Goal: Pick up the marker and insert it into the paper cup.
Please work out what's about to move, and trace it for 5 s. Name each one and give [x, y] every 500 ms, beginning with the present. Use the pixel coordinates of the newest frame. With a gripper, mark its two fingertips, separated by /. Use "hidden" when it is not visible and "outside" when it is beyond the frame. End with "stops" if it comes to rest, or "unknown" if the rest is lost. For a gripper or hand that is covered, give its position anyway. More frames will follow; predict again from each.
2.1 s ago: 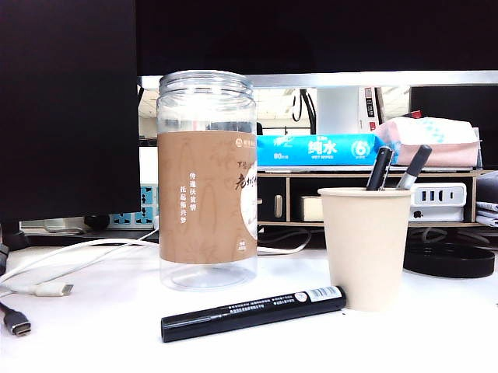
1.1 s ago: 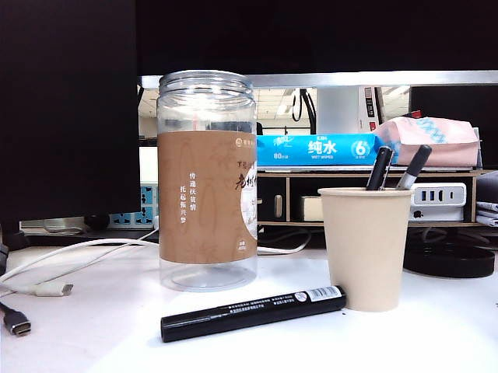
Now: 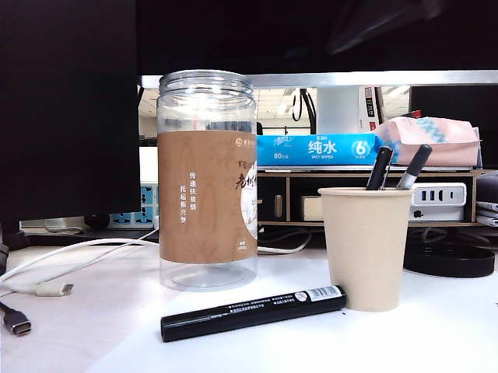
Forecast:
robot's left gripper: outside outside outside outside outside [4, 200]/[4, 200] [4, 200]/[4, 200] [4, 200]/[4, 200] [5, 197]/[5, 197] stops
robot's right gripper: [339, 50]/[340, 51] [290, 75]/[291, 76] [236, 143]/[238, 145] [203, 209]/[205, 209] [181, 228]/[193, 229] [189, 253]/[194, 248] [175, 301]/[182, 290] [164, 298]/[171, 287] [163, 300]/[171, 288] [153, 314]/[162, 301] [156, 330]/[165, 315]

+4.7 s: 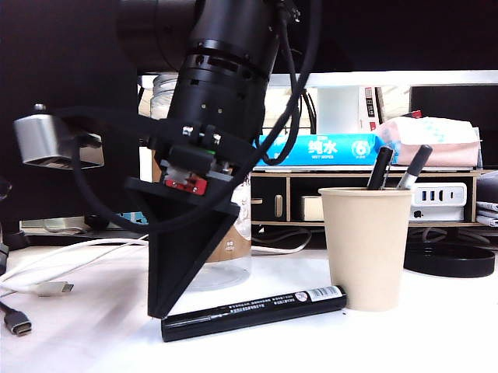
black marker: [253, 313] [253, 313] [256, 314] [266, 319] [281, 325] [287, 311] [257, 237] [200, 120] [181, 23] [268, 0] [313, 0]
robot's left gripper: [6, 195]/[6, 195] [6, 195]/[6, 195] [7, 194]/[7, 194] [7, 194]/[7, 194] [6, 195]/[6, 195] [6, 195]/[6, 195] [6, 195]/[6, 195] [12, 183]/[12, 183] [19, 169]/[19, 169] [37, 124]/[37, 124] [46, 86]/[46, 86]
robot's right gripper: [153, 316]/[162, 303] [157, 330]/[166, 315] [160, 329]/[168, 315] [170, 351]/[178, 335] [175, 348]/[180, 338] [185, 345]/[189, 335] [182, 277]/[187, 272] [94, 84]/[104, 90] outside outside outside

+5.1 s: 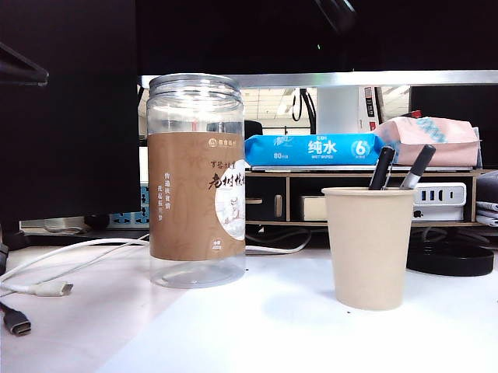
black marker: [325, 0] [343, 67] [346, 119] [340, 154] [339, 157] [348, 216] stops
robot's left gripper: [46, 85]/[46, 85] [46, 85]/[46, 85] [46, 88]/[46, 88] [46, 88]/[46, 88] [46, 88]/[46, 88] [46, 88]/[46, 88] [46, 86]/[46, 86] [46, 73]/[46, 73] [44, 65]/[44, 65] [26, 81]/[26, 81] [21, 129]/[21, 129]
robot's right gripper: outside outside/[306, 2] [305, 52]/[305, 59] [301, 92]/[301, 98] [301, 94]/[301, 101] [301, 91]/[301, 103] [306, 34]/[307, 35] outside outside outside outside

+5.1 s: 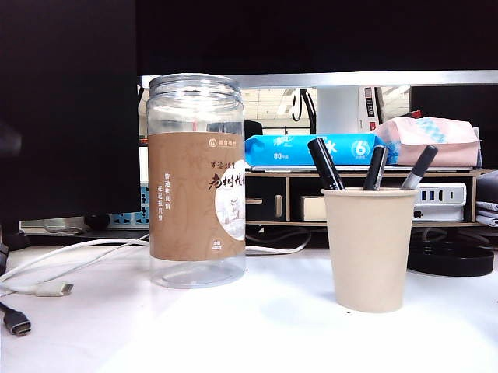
robot's left gripper: [19, 146]/[19, 146] [11, 165]/[11, 165] [8, 166]/[8, 166] outside outside outside outside outside outside outside outside

